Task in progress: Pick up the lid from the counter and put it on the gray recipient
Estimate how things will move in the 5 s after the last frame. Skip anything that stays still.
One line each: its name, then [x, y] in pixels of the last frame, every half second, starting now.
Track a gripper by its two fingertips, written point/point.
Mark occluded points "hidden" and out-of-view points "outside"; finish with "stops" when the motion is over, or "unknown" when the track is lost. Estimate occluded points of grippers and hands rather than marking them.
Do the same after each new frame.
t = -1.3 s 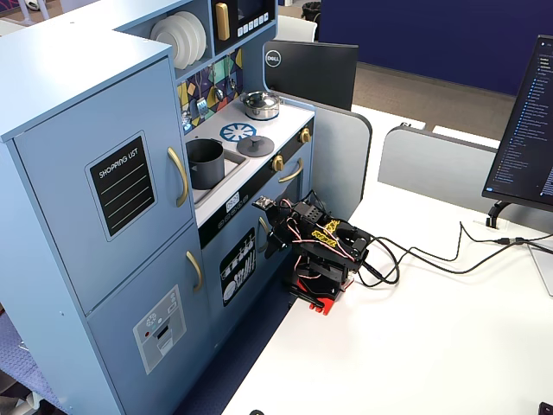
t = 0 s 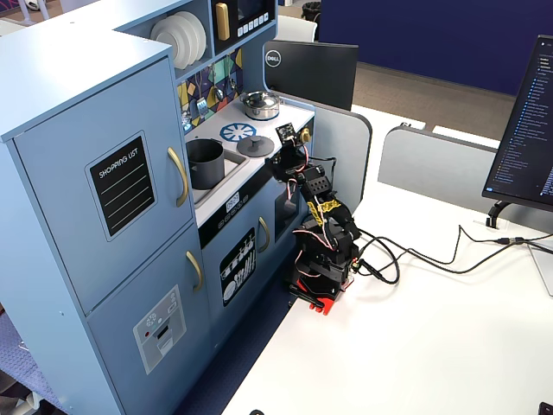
gray round lid: [255, 146] [255, 146] [255, 146] [255, 146] [255, 146] [254, 145] [239, 128] [214, 125] [204, 136] [203, 142] [203, 148]
black robot gripper: [265, 161]/[269, 159] [252, 145]/[265, 140] [247, 143]/[259, 138] [248, 142]/[258, 138] [248, 142]/[256, 138] [247, 140]/[254, 136] [232, 122]/[239, 118] [208, 119]/[214, 115] [196, 131]/[202, 125] [194, 139]/[200, 133] [192, 147]/[198, 139]

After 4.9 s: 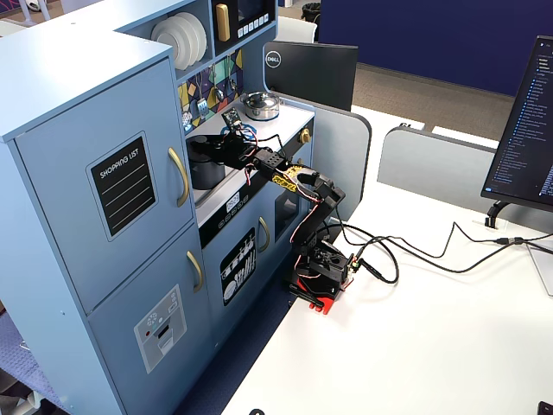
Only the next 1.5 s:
black robot gripper: [192, 146]/[198, 139] [191, 150]/[201, 141] [203, 166]/[217, 155] [245, 195]/[254, 186]

